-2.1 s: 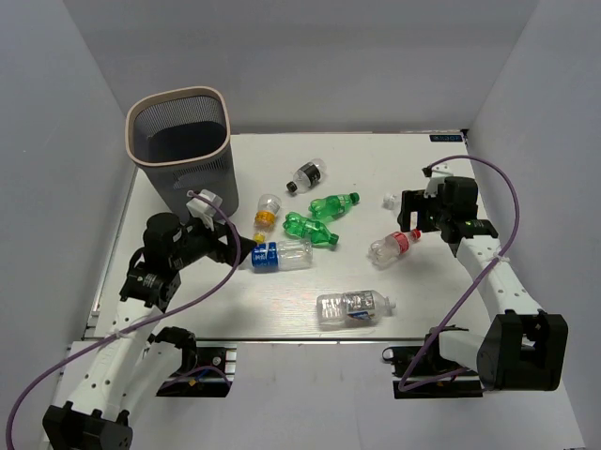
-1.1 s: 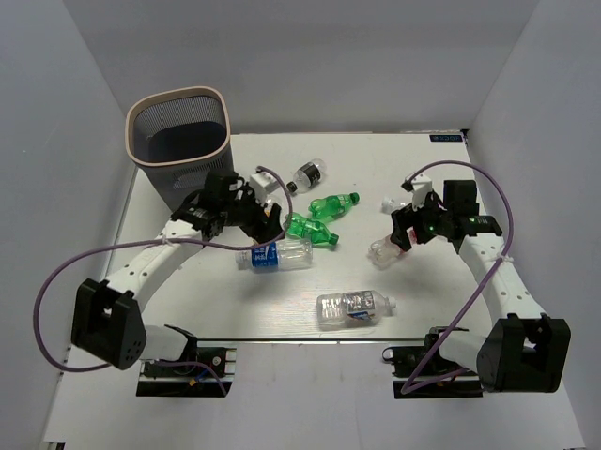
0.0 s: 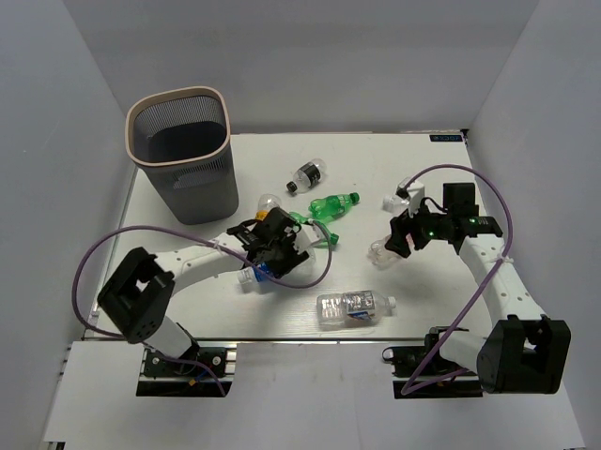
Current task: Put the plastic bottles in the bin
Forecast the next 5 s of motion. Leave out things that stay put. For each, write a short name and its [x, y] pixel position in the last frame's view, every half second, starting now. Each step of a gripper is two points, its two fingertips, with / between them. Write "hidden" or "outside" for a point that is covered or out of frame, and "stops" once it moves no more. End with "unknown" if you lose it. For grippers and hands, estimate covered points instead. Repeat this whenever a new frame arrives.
clear bottle with blue label: [277, 266] [292, 194] [226, 98] hidden hidden hidden [195, 177] stops
large square clear bottle: [354, 307] [354, 307] [354, 307] [354, 307] [354, 307] [350, 296] [342, 272] [291, 156] [224, 100] [189, 114] [189, 141]
robot's left gripper: [281, 256]/[289, 271] [285, 181]/[302, 194] [215, 92]/[238, 89] [152, 99]/[184, 86] [178, 113]/[215, 112] [256, 178]/[281, 189] [250, 229]/[276, 239] [238, 259]/[265, 265] [240, 264]/[266, 270] stops
robot's right gripper: [386, 245]/[400, 230] [380, 258]/[383, 251] [378, 268]/[382, 256] [375, 279]/[379, 252] [364, 304]/[356, 274] [365, 320]/[359, 291] [356, 291]/[355, 268] [304, 175]/[313, 152] [232, 115]/[243, 89] [186, 140]/[196, 116] [183, 139]/[197, 108]

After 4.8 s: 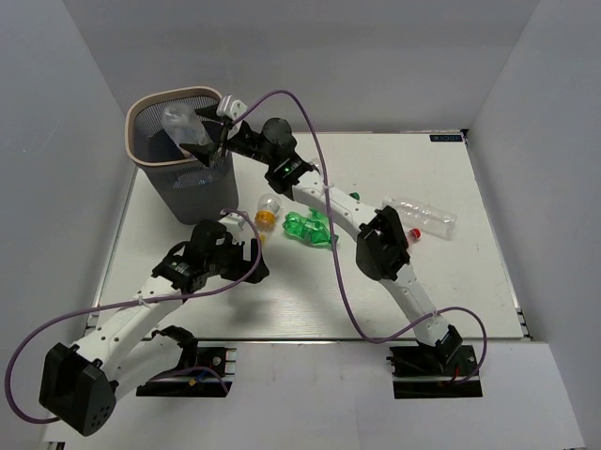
large square clear bottle: [186, 131] [194, 160] [197, 172] [197, 172] hidden [197, 172] [197, 172] hidden [197, 172] stops
small bottle with orange label and yellow cap: [266, 218] [266, 218] [266, 218] [266, 214] [261, 120] hidden hidden hidden [186, 176] stops
clear bottle with red label: [393, 247] [393, 247] [393, 247] [393, 247] [393, 247] [393, 247] [393, 247] [393, 247] [390, 241] [320, 137] [238, 92]
robot's left gripper: [242, 266]/[268, 272] [241, 243]/[269, 251] [250, 219]/[277, 227] [260, 214]/[276, 219] [269, 114]/[290, 118] [185, 82]/[209, 78] [179, 97]/[216, 93] [254, 165]/[281, 175] [262, 248]/[286, 255] [265, 272]/[289, 277] [270, 282]/[293, 287]
robot's right gripper: [181, 142]/[194, 111] [220, 96]/[220, 96] [338, 174]/[359, 157] [353, 201]/[367, 190] [356, 209]/[376, 194] [361, 219]/[381, 204] [378, 255]/[376, 228] [393, 263]/[382, 236] [385, 251]/[382, 244] [308, 142]/[309, 123] [218, 96]/[223, 75]

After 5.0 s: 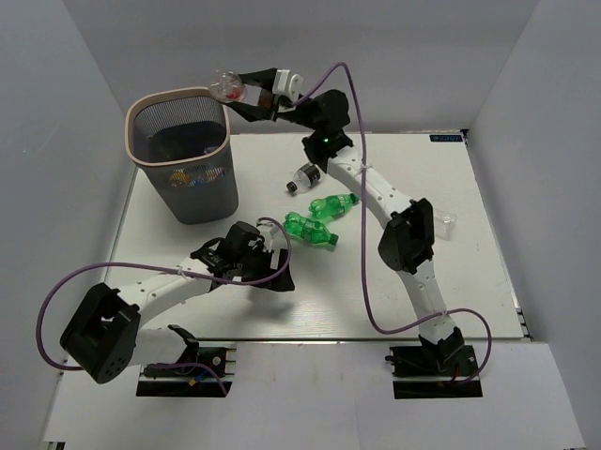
clear bottle with red label: [239, 92] [201, 114] [192, 173] [190, 177] stops
green bottle: [310, 230] [310, 230] [310, 230] [310, 230] [311, 228] [310, 227] [302, 229] [295, 141] hidden [197, 175] [194, 176]
robot's left gripper: [270, 282]/[293, 287] [270, 285]/[294, 290] [276, 270]/[301, 273] [287, 255]/[312, 241] [301, 235]/[322, 215] [298, 239]/[319, 221] [293, 242]/[312, 233] [302, 150]/[328, 145] [190, 105]/[214, 93] [179, 118]/[213, 106] [267, 172]/[293, 180]
robot's right gripper: [218, 96]/[223, 75] [183, 123]/[191, 101] [199, 124]/[211, 97] [340, 120]/[354, 107] [365, 229]/[380, 215] [377, 231]/[395, 217] [391, 224]/[393, 222] [394, 217]/[413, 212] [405, 208]/[429, 203] [417, 199]/[442, 186] [412, 221]/[425, 203]

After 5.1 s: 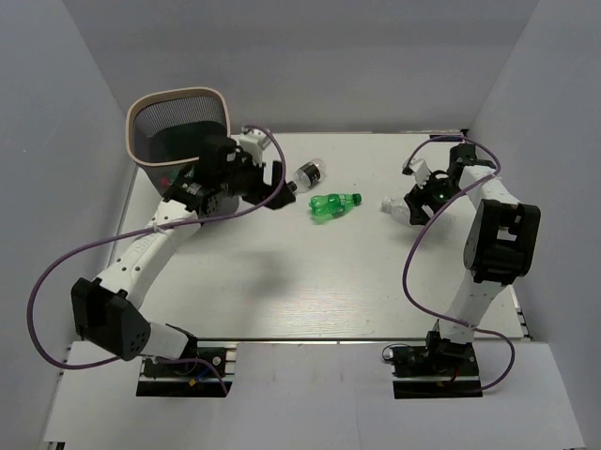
clear unlabelled bottle with blue-white cap: [420, 216] [400, 203] [347, 131] [247, 90] [202, 115] [194, 140] [214, 147] [214, 147] [214, 147] [214, 147] hidden
robot's left gripper: [269, 188]/[294, 197] [271, 251]/[294, 257] [274, 272]/[297, 278] [274, 286]/[296, 292] [274, 291]/[296, 297] [282, 276]/[306, 284] [300, 235]/[322, 251] [327, 191]/[342, 216] [325, 207]/[335, 225] [335, 170]/[349, 185] [201, 91]/[226, 86]
robot's right gripper: [411, 223]/[423, 205] [405, 228]/[410, 216] [343, 144]/[345, 128] [227, 91]/[233, 70] [184, 119]/[191, 99] [188, 135]/[203, 102] [343, 30]/[349, 26] [397, 215]/[416, 208] [401, 216]/[420, 206] [397, 230]/[401, 228] [369, 228]/[381, 222]

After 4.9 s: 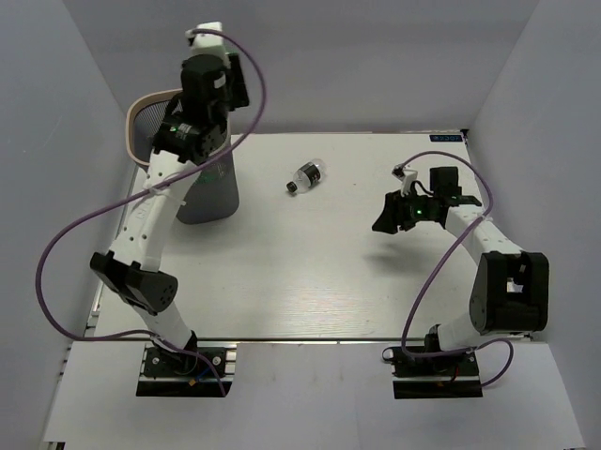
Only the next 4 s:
green bottle: hidden [195, 169] [188, 167] [183, 165] stops
small bottle with black label: [307, 176] [307, 176] [307, 176] [307, 176] [307, 176] [305, 171] [296, 101] hidden hidden
robot's left gripper: [215, 86]/[241, 83] [170, 125]/[204, 114] [274, 120]/[287, 128] [298, 168]/[319, 179] [294, 169]/[316, 183] [295, 180]/[304, 185] [280, 112]/[295, 117] [177, 107]/[195, 102] [169, 124]/[204, 118]
robot's right gripper: [373, 227]/[383, 222] [347, 190]/[364, 184] [339, 180]/[339, 180] [372, 198]/[391, 192] [379, 208]/[398, 204] [382, 215]/[398, 212] [382, 225]/[382, 225] [375, 228]/[376, 228] [369, 237]/[386, 226]

